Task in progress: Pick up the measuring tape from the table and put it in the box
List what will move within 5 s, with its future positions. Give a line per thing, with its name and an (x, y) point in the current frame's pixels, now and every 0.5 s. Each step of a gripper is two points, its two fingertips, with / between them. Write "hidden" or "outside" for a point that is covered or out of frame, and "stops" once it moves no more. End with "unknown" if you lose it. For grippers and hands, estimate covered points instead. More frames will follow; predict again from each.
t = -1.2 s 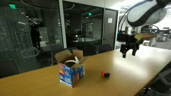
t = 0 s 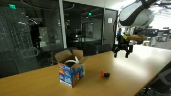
orange and black measuring tape: (106, 74) (106, 74) (106, 74) (106, 74) (106, 74) (106, 74) (105, 74) (105, 72) (104, 59) (96, 51) (85, 46)
gripper: (126, 58)/(116, 58) (117, 61)/(107, 61) (114, 68)/(105, 66) (111, 70)/(104, 67) (108, 73)/(102, 70) (108, 77)/(102, 74) (108, 78)/(102, 75) (108, 76)/(102, 74) (108, 62)/(102, 61) (101, 49)/(95, 47) (87, 39)/(81, 36)

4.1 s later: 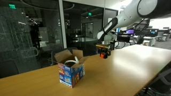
orange and black measuring tape: (104, 55) (93, 50) (83, 44) (73, 43) (70, 55) (70, 59) (69, 61) hidden hidden hidden hidden
gripper: (107, 58)/(101, 57) (98, 45)/(92, 43) (84, 39)/(78, 35) (75, 47)/(68, 43) (72, 59)/(66, 55) (74, 61)/(66, 56) (75, 58)/(67, 54) (84, 48)/(76, 46) (94, 34)/(86, 34) (97, 34)/(89, 35) (103, 45)/(94, 45)

